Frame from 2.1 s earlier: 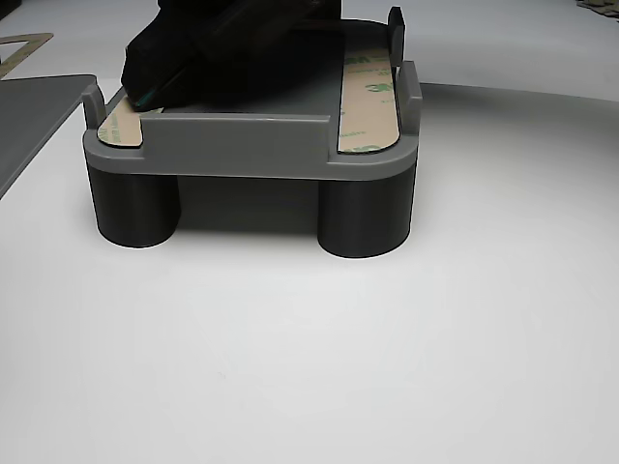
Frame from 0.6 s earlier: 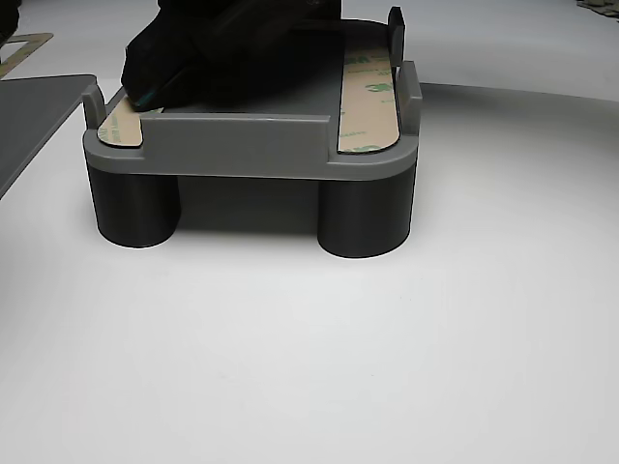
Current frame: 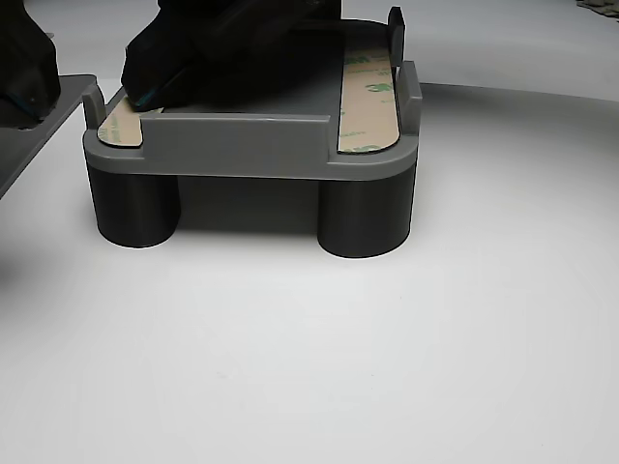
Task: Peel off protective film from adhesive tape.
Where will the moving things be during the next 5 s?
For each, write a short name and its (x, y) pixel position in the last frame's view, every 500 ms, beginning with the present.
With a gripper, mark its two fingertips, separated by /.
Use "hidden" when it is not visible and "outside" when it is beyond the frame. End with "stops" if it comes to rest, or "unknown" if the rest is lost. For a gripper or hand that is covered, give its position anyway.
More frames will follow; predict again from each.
left gripper: (38, 124)/(44, 119) (48, 133)/(54, 128) (58, 142)/(63, 137) (68, 151)/(73, 146) (82, 160)/(88, 155) (97, 169)/(103, 164) (107, 175)/(113, 170) (110, 176)/(116, 171) stops

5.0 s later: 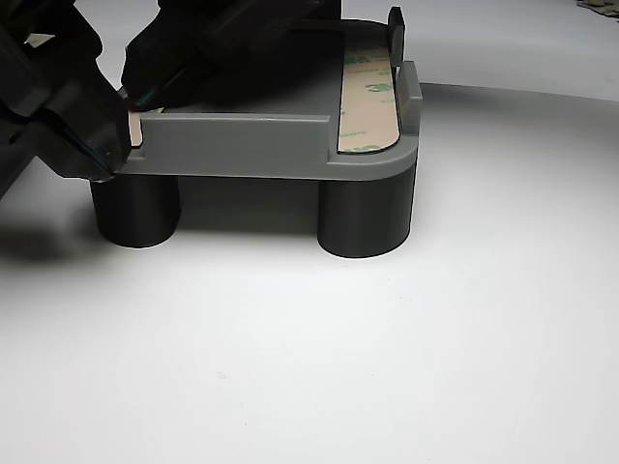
left gripper: (110, 179)/(116, 174) (112, 178)/(118, 173) (114, 177)/(119, 173) (115, 176)/(121, 171) (116, 175)/(122, 170) (116, 167)/(122, 163) (116, 167)/(122, 163) (116, 168)/(122, 164) (116, 170)/(122, 166) (114, 174)/(120, 170) (114, 176)/(119, 172)

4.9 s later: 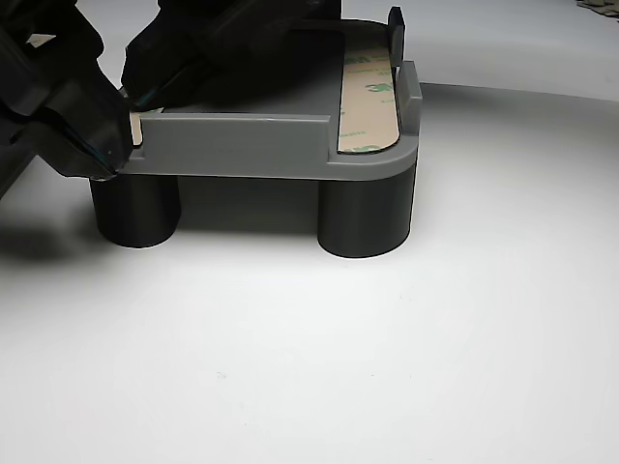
left gripper: (113, 177)/(119, 173) (115, 174)/(121, 170) (118, 172)/(123, 168) (118, 172)/(123, 168) (117, 173)/(123, 169) (117, 174)/(123, 171) (117, 174)/(123, 171) (117, 171)/(123, 167) (117, 167)/(123, 163) (118, 164)/(123, 160) (118, 161)/(124, 157)

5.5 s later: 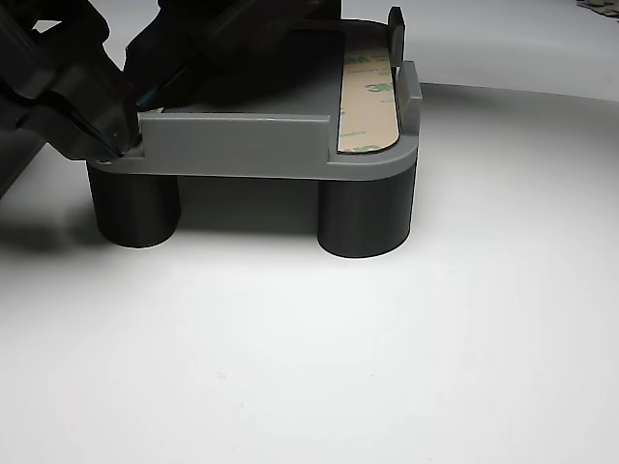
left gripper: (119, 158)/(125, 154) (116, 157)/(122, 153) (113, 155)/(119, 152) (110, 157)/(116, 153) (111, 169)/(117, 165) (113, 171)/(119, 167) (114, 171)/(120, 167) (115, 171)/(121, 167) (115, 170)/(121, 166) (116, 167)/(122, 163) (114, 165)/(120, 161)

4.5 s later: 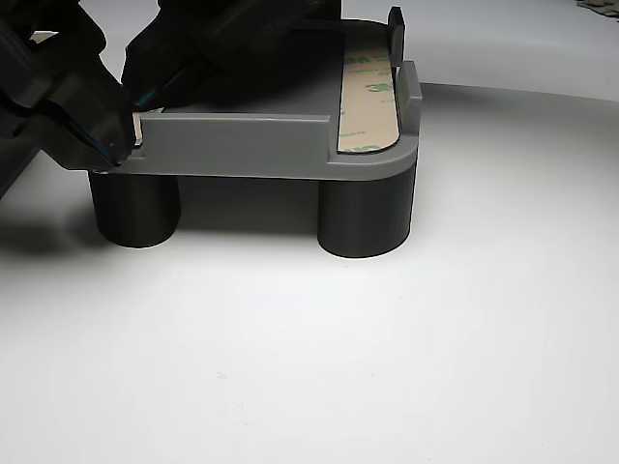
left gripper: (116, 167)/(122, 163) (114, 165)/(120, 161) (112, 162)/(118, 158) (109, 160)/(114, 157) (104, 160)/(110, 156) (108, 155)/(114, 151) (113, 151)/(118, 147) (116, 149)/(122, 145) (118, 149)/(124, 145) (122, 148)/(127, 144) (125, 147)/(131, 143)

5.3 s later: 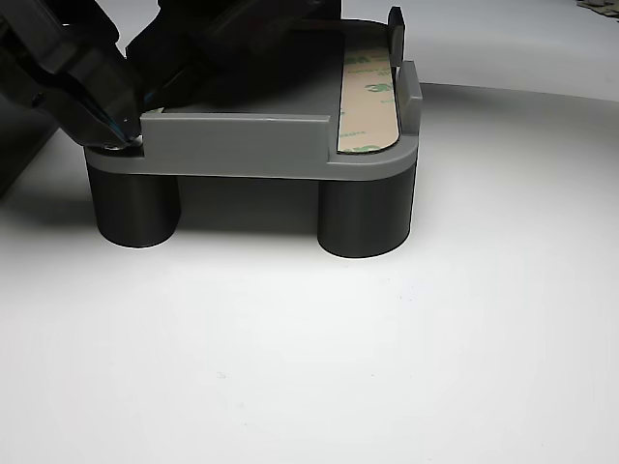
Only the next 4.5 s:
left gripper: (127, 146)/(133, 142) (127, 146)/(133, 142) (127, 142)/(133, 138) (125, 135)/(131, 131) (123, 135)/(129, 131) (121, 134)/(127, 130) (119, 135)/(125, 131) (114, 139)/(120, 135) (109, 144)/(114, 140) (103, 149)/(108, 145)

